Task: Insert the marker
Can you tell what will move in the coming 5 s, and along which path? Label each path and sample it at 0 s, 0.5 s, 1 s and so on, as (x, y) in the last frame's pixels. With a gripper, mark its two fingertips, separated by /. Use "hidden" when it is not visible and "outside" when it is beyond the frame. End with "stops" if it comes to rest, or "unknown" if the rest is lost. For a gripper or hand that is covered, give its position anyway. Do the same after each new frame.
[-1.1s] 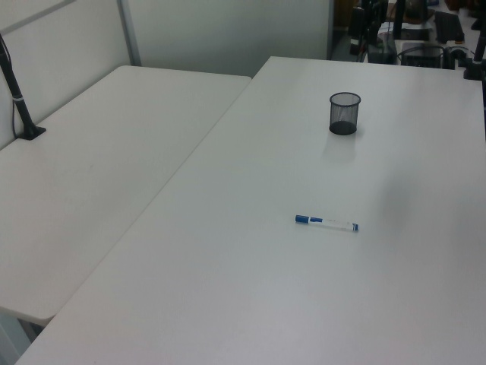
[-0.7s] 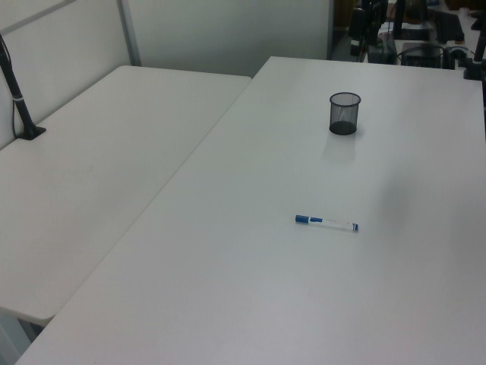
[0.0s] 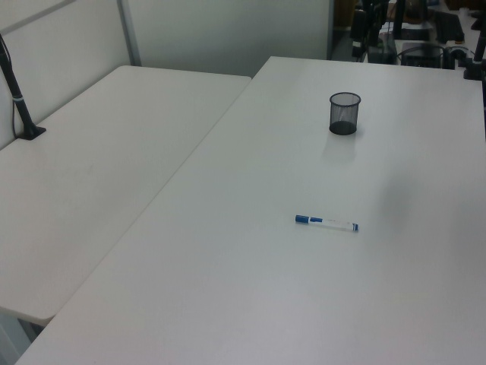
blue and white marker: (327, 223) (327, 223) (327, 223) (327, 223) (327, 222) (325, 218) (318, 185) (316, 122) (321, 74) (336, 72) (339, 87)
gripper: (370, 46)/(356, 57) (363, 73)/(363, 88) (336, 133)/(330, 154) (319, 178)/(309, 201) (312, 202)/(301, 223) (307, 215)/(304, 219) (296, 186)/(293, 190) (301, 89)/(298, 92) (307, 61)/(305, 63) (324, 58)/(321, 61) (325, 75)/(323, 78)

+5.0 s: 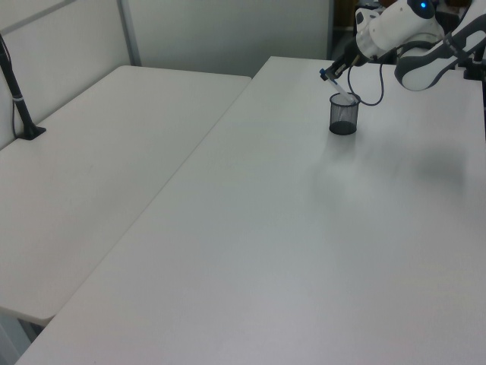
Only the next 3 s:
blue and white marker: (339, 87) (340, 107) stops
gripper: (325, 76)/(323, 79) (326, 75)/(320, 84) (330, 62)/(318, 75) (339, 53)/(319, 69) (357, 55)/(333, 67) (365, 58)/(348, 73) (361, 54)/(345, 69)

